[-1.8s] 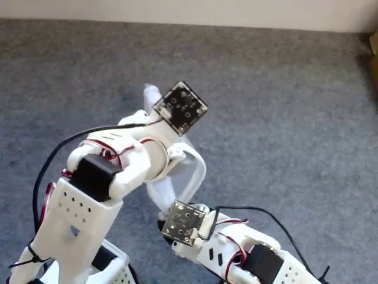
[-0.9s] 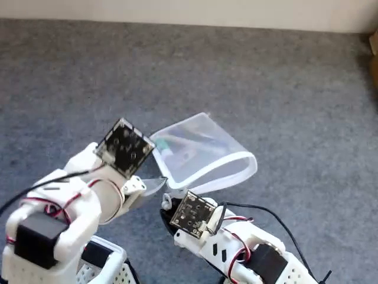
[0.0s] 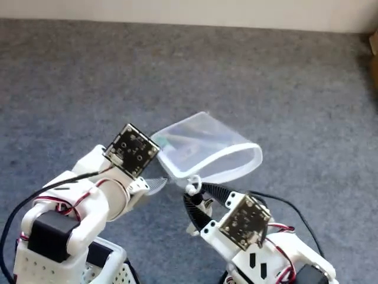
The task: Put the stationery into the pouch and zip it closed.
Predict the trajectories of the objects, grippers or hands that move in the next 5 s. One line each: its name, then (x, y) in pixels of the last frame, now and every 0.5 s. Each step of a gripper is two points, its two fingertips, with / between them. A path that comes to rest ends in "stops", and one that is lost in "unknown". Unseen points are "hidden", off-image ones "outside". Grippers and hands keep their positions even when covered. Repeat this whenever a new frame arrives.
translucent zipper pouch: (205, 149) (206, 150) (207, 150) (206, 148) (205, 146) (204, 144) (204, 145) (198, 137) stops
blue pen: (198, 136) (199, 138) (199, 139) hidden hidden hidden hidden (201, 124) stops
beige pen: (195, 138) (196, 141) (196, 141) (203, 141) (209, 141) (211, 139) (211, 140) (208, 132) stops
left gripper: (145, 151)/(168, 179) (154, 160)/(175, 189) (161, 163)/(181, 193) (169, 166)/(182, 185) (177, 169)/(183, 177) (180, 169)/(184, 173) (180, 170)/(184, 174) (175, 165)/(179, 169) stops
right gripper: (184, 193)/(195, 185) (185, 192)/(196, 185) (182, 191)/(195, 183) (186, 192)/(199, 185) (190, 193)/(203, 186) (204, 183)/(216, 177) (221, 171)/(232, 166) (243, 156)/(249, 155) (237, 174)/(251, 168) (203, 195)/(220, 182) (191, 186)/(200, 178)

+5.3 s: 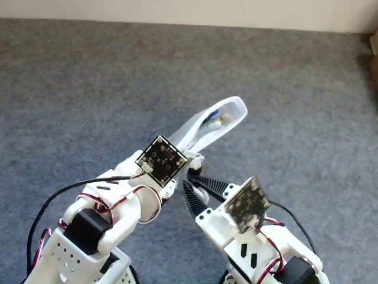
right gripper: (183, 180)/(188, 175) (209, 164)/(213, 163) (221, 168)/(226, 166) (201, 174)/(217, 161) (180, 180)/(209, 156) (178, 175)/(190, 164) (196, 166)/(208, 157) (212, 150)/(225, 142) (227, 137)/(240, 130) (239, 132)/(252, 125) (251, 126)/(264, 121)

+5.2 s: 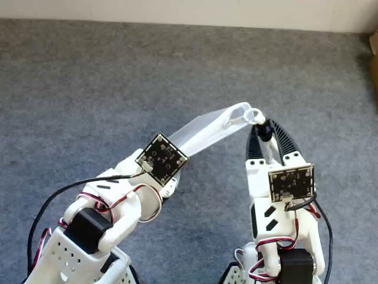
right gripper: (255, 124)/(269, 119) (274, 122)/(283, 120) (291, 125)/(297, 125) (270, 140)/(287, 135) (237, 153)/(268, 143) (238, 142)/(254, 137) (243, 132)/(248, 131) (253, 131)/(262, 129) (224, 146)/(248, 136) (237, 141)/(255, 134) (250, 135)/(263, 132)

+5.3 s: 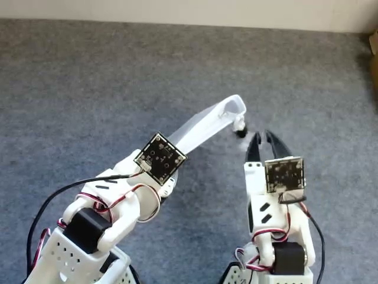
translucent zipper pouch: (196, 133) (196, 133) (196, 133) (198, 135) (201, 137) (216, 139) (238, 149) (242, 158) stops
blue pen: hidden hidden hidden hidden hidden hidden (221, 139) (227, 145) stops
beige pen: hidden hidden hidden hidden hidden hidden (220, 144) (225, 152) stops
left gripper: (174, 162)/(178, 166) (174, 162)/(178, 166) (174, 162)/(178, 166) (175, 163)/(179, 166) (177, 163)/(180, 167) (170, 160)/(178, 166) (158, 154)/(171, 164) (159, 155)/(172, 165) (161, 158)/(174, 168) (161, 161)/(172, 170) (148, 164)/(159, 171)
right gripper: (258, 132)/(267, 131) (231, 133)/(259, 127) (224, 129)/(247, 123) (236, 127)/(254, 123) (253, 126)/(267, 123) (279, 116)/(292, 115) (283, 134)/(303, 135) (259, 162)/(286, 163) (246, 175)/(270, 174) (236, 185)/(258, 184) (239, 186)/(260, 184)

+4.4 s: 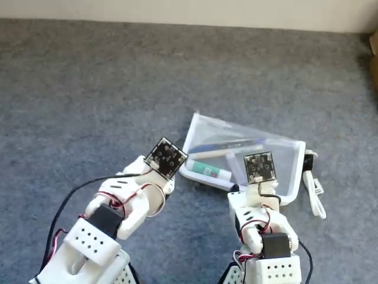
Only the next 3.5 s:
left gripper: (163, 161)/(175, 170) (150, 163)/(161, 171) (138, 166)/(148, 171) (128, 167)/(139, 171) (124, 174)/(133, 177) (124, 180)/(129, 182) (125, 184)/(129, 185) (125, 186)/(129, 188)
right gripper: (236, 185)/(258, 183) (238, 186)/(259, 184) (240, 187)/(261, 185) (241, 187)/(262, 185) (241, 188)/(261, 186) (244, 190)/(259, 189) (249, 192)/(258, 191) (253, 194)/(258, 193)

